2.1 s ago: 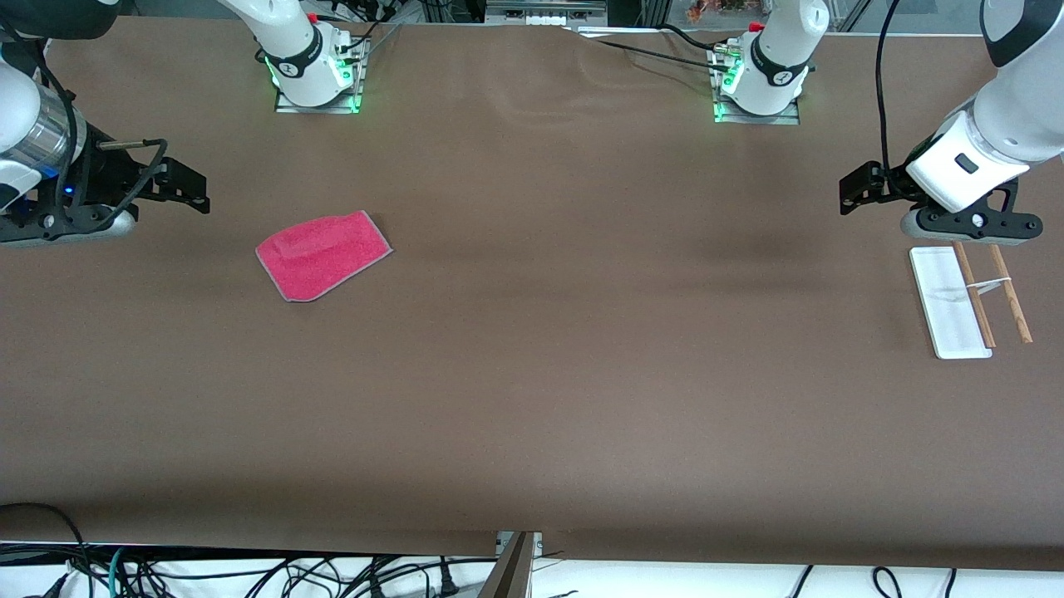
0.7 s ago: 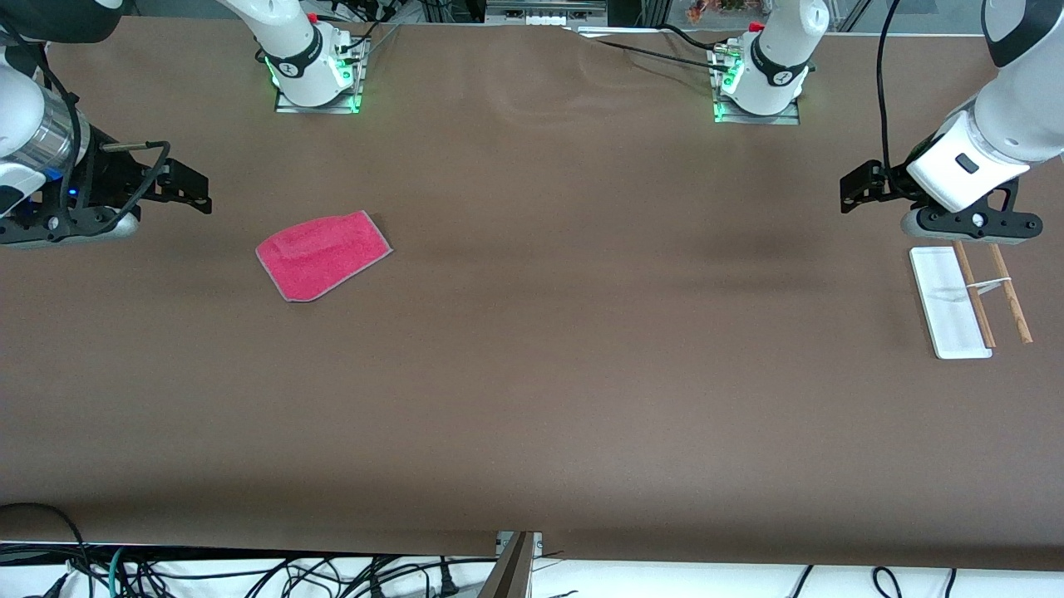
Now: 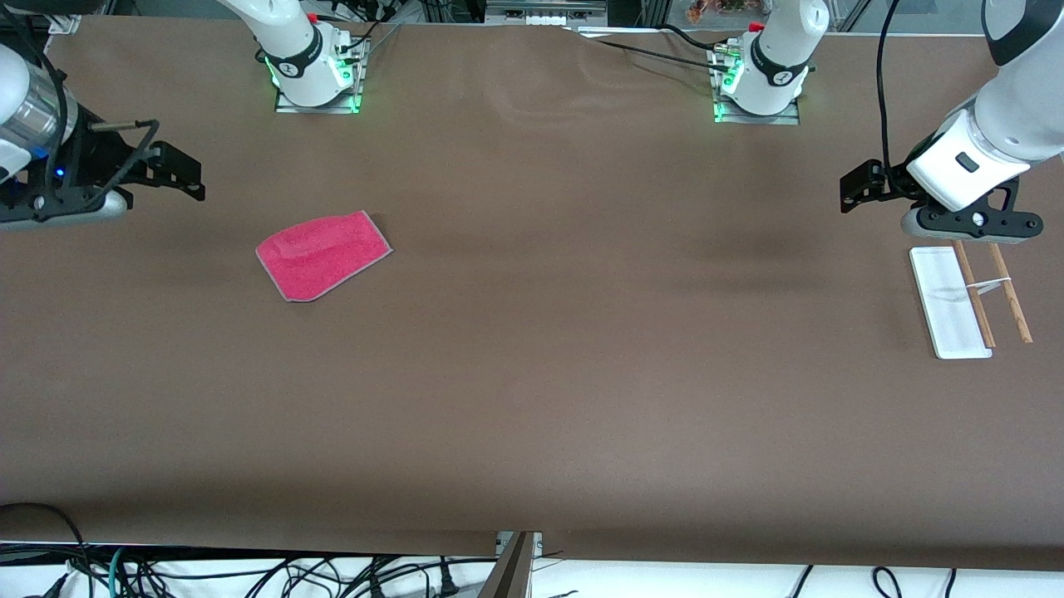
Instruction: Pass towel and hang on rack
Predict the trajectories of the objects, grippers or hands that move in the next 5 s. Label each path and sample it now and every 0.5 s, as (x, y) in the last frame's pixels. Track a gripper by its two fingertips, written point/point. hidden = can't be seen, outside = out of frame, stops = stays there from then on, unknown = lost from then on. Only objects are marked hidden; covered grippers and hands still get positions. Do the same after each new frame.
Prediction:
pink towel: (322, 256) (322, 256) (322, 256) (322, 256) (322, 256) (322, 257) (322, 260) (328, 267) (342, 282) (359, 296) (441, 272)
robot's left gripper: (846, 202)/(913, 205) (846, 202)/(913, 205) (846, 201)/(914, 205) (846, 201)/(914, 205) (846, 201)/(914, 205) (846, 201)/(914, 205) (846, 201)/(914, 204) (846, 201)/(914, 204) (846, 201)/(913, 204) (846, 201)/(913, 204) (793, 198)/(850, 216)
robot's right gripper: (134, 203)/(200, 196) (156, 203)/(218, 192) (198, 254)/(251, 230) (249, 306)/(288, 277) (268, 318)/(302, 288) (272, 319)/(304, 291) (285, 310)/(294, 303) (293, 297)/(294, 297) (290, 283)/(290, 282) (340, 256)/(341, 256) (437, 228)/(438, 228)

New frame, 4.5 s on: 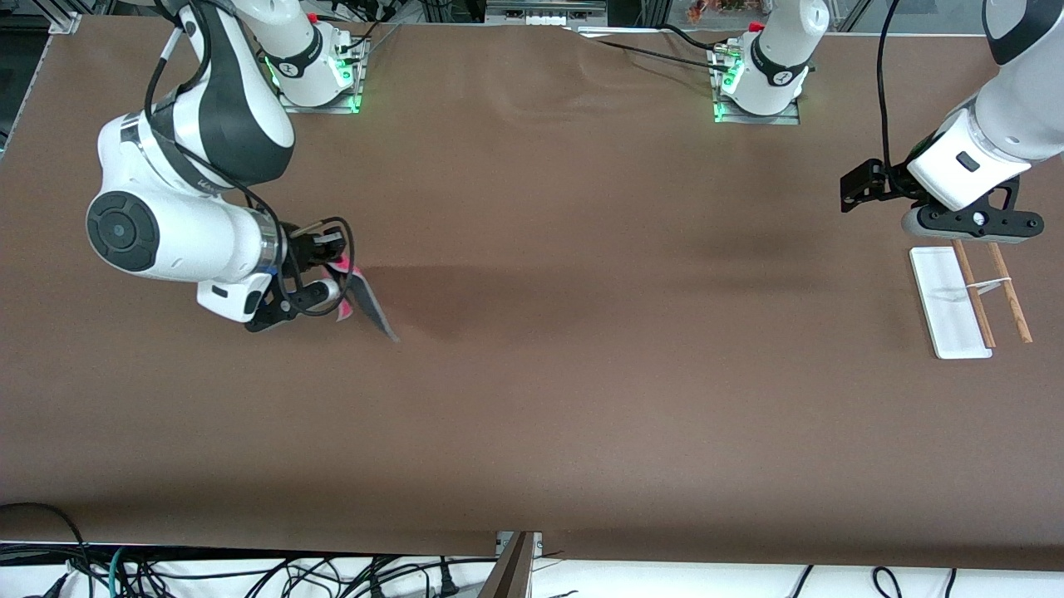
pink towel: (356, 297) (438, 273) (521, 249) (563, 239) (598, 229) (612, 221) (620, 216) (622, 214) (627, 209) (624, 212) (618, 233)
robot's left gripper: (846, 201)/(913, 204) (795, 198)/(853, 215) (735, 211)/(766, 245) (701, 225)/(704, 274) (678, 230)/(670, 284) (650, 227)/(636, 281) (642, 216)/(625, 269) (638, 210)/(619, 260) (616, 209)/(602, 246) (608, 228)/(607, 229) (611, 227)/(611, 228)
robot's right gripper: (337, 257)/(338, 256) (435, 229)/(435, 229) (522, 210)/(523, 210) (581, 196)/(582, 196) (619, 180)/(620, 180) (635, 167)/(636, 167) (637, 165)/(638, 165) (638, 164)/(639, 164) (638, 164)/(639, 164) (638, 164)/(639, 164) (626, 167)/(647, 166)

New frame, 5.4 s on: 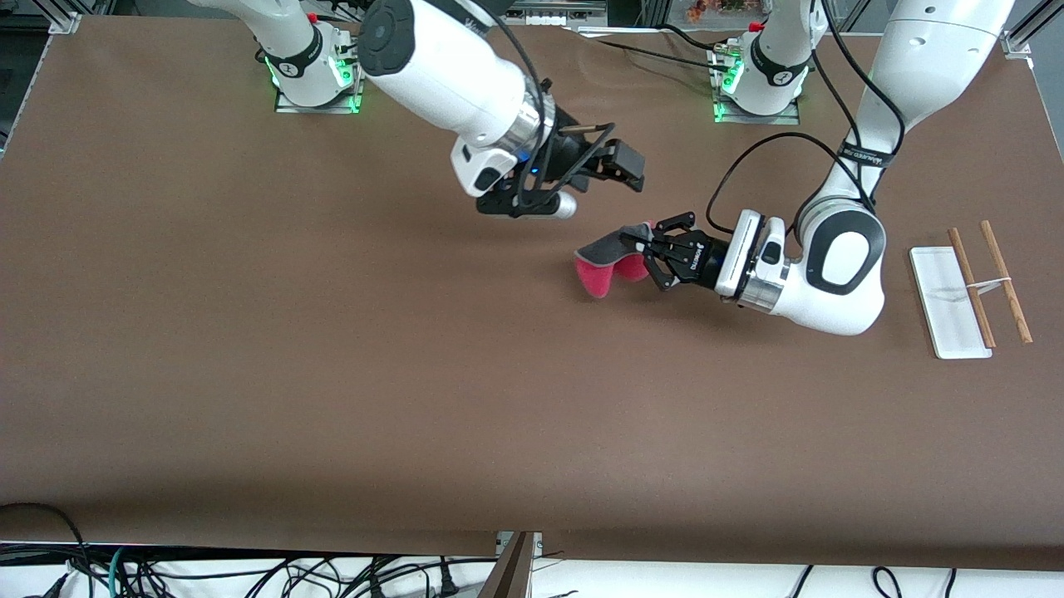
pink towel: (612, 262) (679, 282) (747, 299) (827, 304) (917, 297) (987, 292) (1001, 293) (997, 294) (988, 296) (979, 297) (979, 297)
robot's left gripper: (621, 235)/(620, 235) (673, 254)/(673, 255) (763, 269)/(763, 270) (886, 275)/(886, 276) (978, 263)/(978, 264) outside outside outside (1062, 240)/outside outside outside
robot's right gripper: (588, 187)/(638, 186) (431, 246)/(487, 245) (251, 256)/(308, 249) (189, 221)/(250, 214) (153, 192)/(217, 189) (145, 195)/(210, 193) (135, 196)/(203, 194) stops

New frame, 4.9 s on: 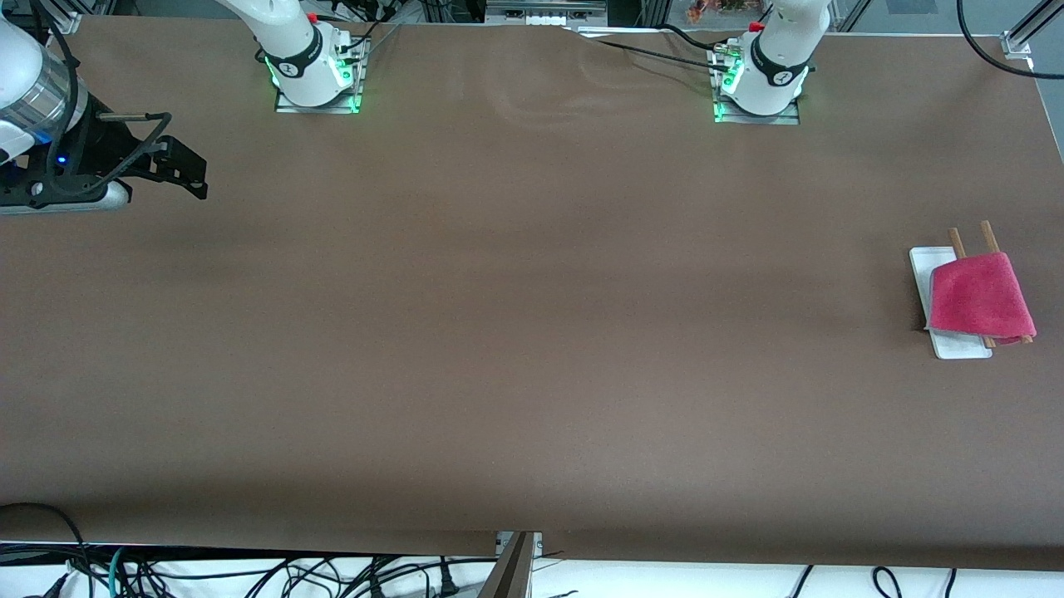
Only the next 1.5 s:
robot's left gripper: outside (1006, 256)/(1062, 293) (878, 259)/(945, 273) (871, 244)/(940, 247)

